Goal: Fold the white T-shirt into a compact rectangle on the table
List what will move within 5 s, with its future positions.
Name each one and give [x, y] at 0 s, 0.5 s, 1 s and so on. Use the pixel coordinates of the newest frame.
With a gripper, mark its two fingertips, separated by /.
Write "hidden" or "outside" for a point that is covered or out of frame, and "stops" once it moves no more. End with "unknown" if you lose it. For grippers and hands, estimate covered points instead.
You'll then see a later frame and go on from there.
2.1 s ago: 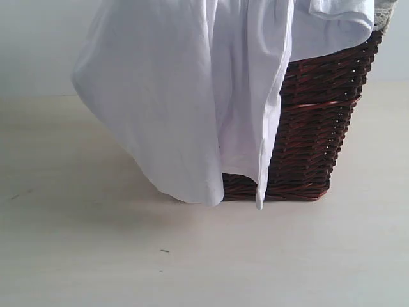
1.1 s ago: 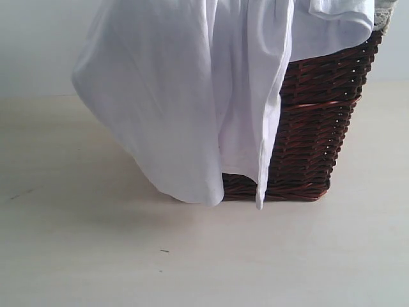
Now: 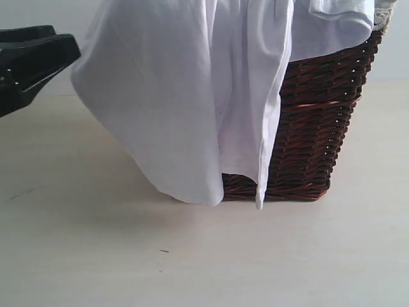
white T-shirt: [201, 80] [203, 80] [213, 74] [162, 58] [132, 76] [128, 113] [97, 190] [93, 214] [98, 218] stops
dark brown wicker basket: [254, 96] [254, 96] [255, 96] [253, 96] [252, 96] [252, 96] [252, 96] [252, 96] [252, 96] [243, 86] [224, 66]
robot's left gripper: [62, 34]/[84, 47] [102, 21]/[127, 37] [137, 50]/[139, 52] outside outside outside outside outside/[21, 111] outside/[13, 54] [94, 76]/[94, 76] [116, 77]/[116, 77]
robot's right gripper: outside [349, 113]/[369, 98] [337, 120]/[355, 104] [361, 102]/[384, 93] [361, 102]/[384, 93] [356, 108]/[379, 97] [352, 110]/[375, 98] [329, 131]/[348, 115] [295, 117]/[296, 116] [290, 80]/[290, 80] [238, 80]/[238, 80]

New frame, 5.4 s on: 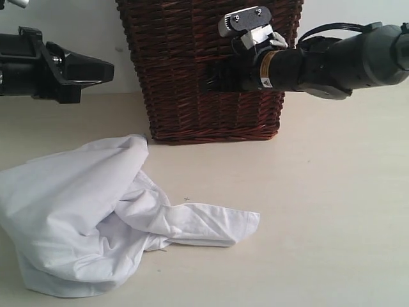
white T-shirt: [98, 219] [98, 219] [98, 219] [98, 219] [98, 219] [98, 219] [98, 219] [98, 219] [99, 218] [103, 215] [107, 213]
robot's left gripper: [114, 71]/[114, 72] [113, 82]/[113, 82] [68, 61]/[68, 61] outside [5, 111]/[6, 111] [34, 112]/[35, 112] [55, 114]/[55, 114] [67, 109]/[82, 111] [26, 147]/[46, 153] [69, 180]/[85, 188] [85, 182]/[97, 192]
robot's right gripper: [213, 70]/[214, 70] [192, 106]/[198, 103] [146, 179]/[158, 165] [206, 130]/[222, 121] [211, 197]/[223, 187] [186, 241]/[200, 219] [199, 207]/[199, 207] [189, 232]/[203, 207] [196, 224]/[211, 199] [189, 234]/[200, 208] [187, 242]/[191, 222]

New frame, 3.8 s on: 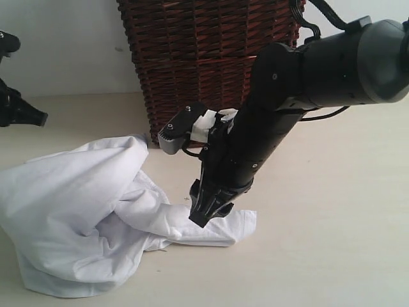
white T-shirt: [98, 219] [102, 216] [106, 214] [110, 211] [156, 178] [202, 145] [233, 126] [244, 132] [250, 136] [231, 126] [219, 122]
robot's left gripper: outside/[14, 105] [66, 172]/[82, 179] [77, 178]/[91, 188] [83, 183]/[97, 195] [86, 210]/[95, 241] [54, 76]/[76, 102] [90, 107]/[107, 133] [210, 141]/[245, 192] [207, 165]/[228, 179] [110, 94]/[112, 96] outside
robot's right gripper: [194, 221]/[210, 196] [190, 249]/[203, 223] [188, 237]/[195, 208] [203, 181]/[203, 180] [205, 87]/[206, 86] outside outside outside outside outside outside

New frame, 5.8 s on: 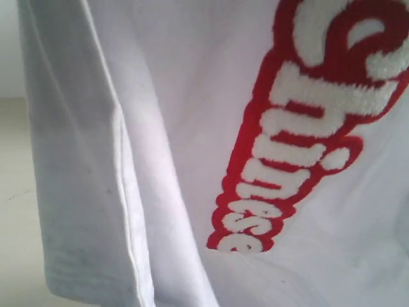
white T-shirt: [230, 147] [195, 182] [189, 214] [187, 224] [187, 224] [185, 224] [181, 224] [168, 224] [165, 224] stops
robot's left gripper: outside [45, 97]/[46, 99] [42, 124]/[56, 131] [71, 127]/[85, 133] [110, 217]/[110, 217] [61, 213]/[62, 213] [67, 202]/[68, 202] [47, 173]/[48, 173] [78, 175]/[94, 180] [110, 281]/[129, 298] [57, 266]/[77, 281]
robot's right gripper: outside [324, 33]/[325, 33] [297, 87]/[308, 81] [275, 97]/[301, 81] [286, 117]/[303, 107] [282, 110]/[294, 103] [273, 106]/[284, 100] [245, 146]/[255, 140] [256, 211]/[269, 203] [257, 246]/[266, 241] [265, 252]/[265, 251]

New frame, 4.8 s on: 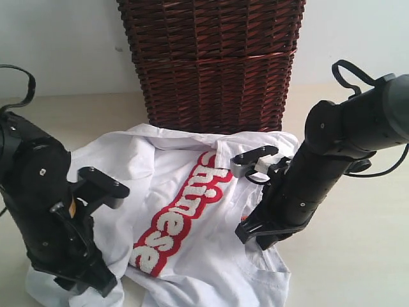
white T-shirt: [164, 224] [164, 224] [152, 220] [147, 218] [146, 217] [146, 216] [146, 216] [144, 216] [144, 216] [143, 214] [152, 217]
robot's left gripper: [73, 274]/[92, 291] [65, 236]/[86, 246] [48, 225]/[51, 225] outside outside [2, 224]/[22, 227] [18, 195]/[38, 196] outside/[1, 267] outside/[15, 247] outside outside
robot's right gripper: [263, 251]/[264, 250] [265, 251]/[265, 251] [269, 254]/[269, 254] [281, 244]/[281, 243] [299, 224]/[299, 224] [265, 183]/[266, 182] [238, 270]/[238, 270] [245, 263]/[245, 263] [245, 263]/[245, 263] [251, 259]/[251, 259] [287, 246]/[287, 246]

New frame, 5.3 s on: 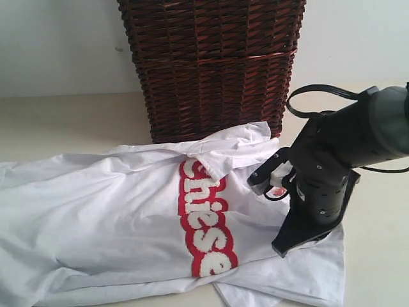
white T-shirt: [163, 224] [169, 221] [169, 221] [169, 221] [169, 221] [169, 221] [169, 222] [169, 228] [170, 232] stops
robot's left gripper: outside outside [27, 130]/[56, 136] [32, 127]/[61, 131] [32, 127]/[61, 131] [35, 133]/[64, 138] [35, 133]/[64, 138] [35, 133]/[64, 138] [35, 136]/[63, 141] [35, 137]/[63, 142] [36, 143]/[64, 148]
robot's right gripper: [318, 242]/[318, 242] [315, 226]/[315, 226] [244, 286]/[249, 278] outside outside/[272, 297] outside/[261, 293] outside outside outside outside [263, 232]/[264, 230]

